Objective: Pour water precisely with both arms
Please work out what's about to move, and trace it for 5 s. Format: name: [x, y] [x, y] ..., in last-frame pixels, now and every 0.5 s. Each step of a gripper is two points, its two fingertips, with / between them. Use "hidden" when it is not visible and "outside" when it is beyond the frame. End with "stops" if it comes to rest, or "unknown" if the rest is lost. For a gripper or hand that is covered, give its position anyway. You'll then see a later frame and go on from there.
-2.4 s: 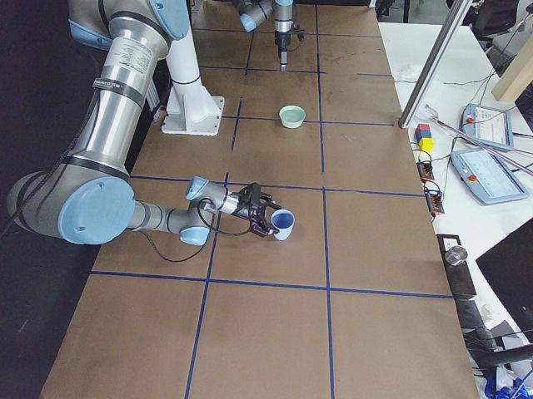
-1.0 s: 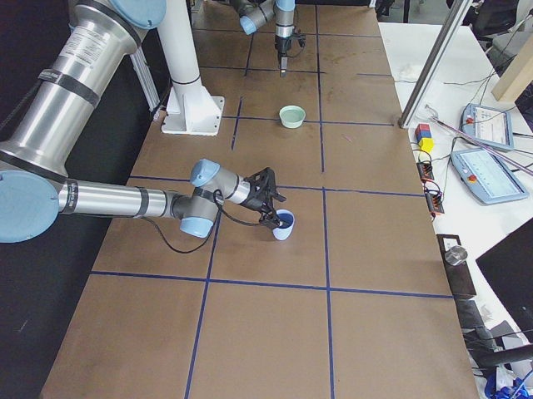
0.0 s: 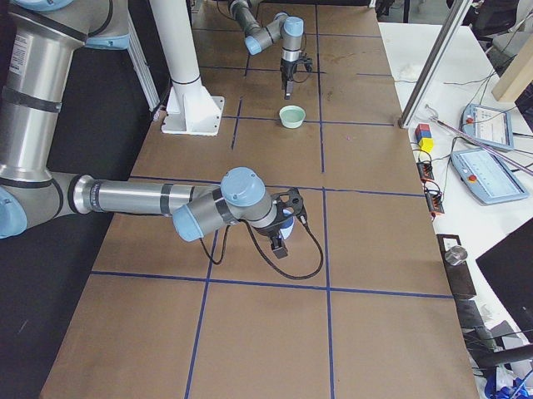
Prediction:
pale green bowl: [292, 116] [292, 116] [292, 116] [292, 116] [292, 116] [292, 116] [292, 116] [292, 114] [292, 113] [292, 102] [292, 91]
robot's left gripper: [284, 93]/[287, 102] [284, 99]/[288, 109] [285, 103]/[290, 112] [286, 106]/[290, 114] [285, 110]/[287, 115] [284, 111]/[286, 116] [285, 113]/[286, 115] [286, 114]/[286, 114] [289, 108]/[290, 108] [289, 97]/[289, 97] [290, 85]/[290, 85]
robot's right gripper: [278, 223]/[287, 250] [267, 226]/[276, 254] stops

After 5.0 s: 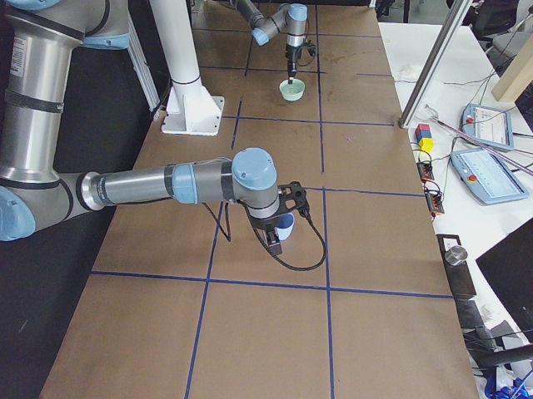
pale green bowl: [291, 90] [291, 78] [291, 67] [291, 57] [291, 49] stops
robot's left gripper: [290, 85]/[290, 85] [292, 74]/[292, 74] [291, 65]/[291, 65] [291, 56]/[291, 56] [291, 47]/[291, 48] [292, 45]/[292, 45] stops

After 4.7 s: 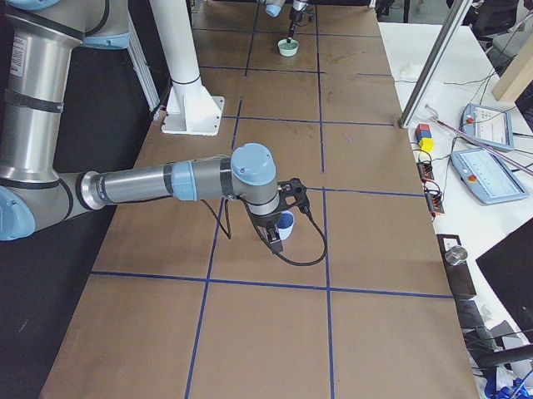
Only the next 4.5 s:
robot's left gripper: [288, 45]/[288, 47] [291, 42]/[290, 46] [301, 23]/[300, 27] [307, 4]/[306, 9] outside outside outside stops
robot's right gripper: [267, 221]/[277, 249] [267, 221]/[277, 248] [268, 222]/[278, 249] [267, 221]/[274, 249] [265, 223]/[271, 251] [260, 228]/[266, 256] [258, 231]/[264, 258] stops

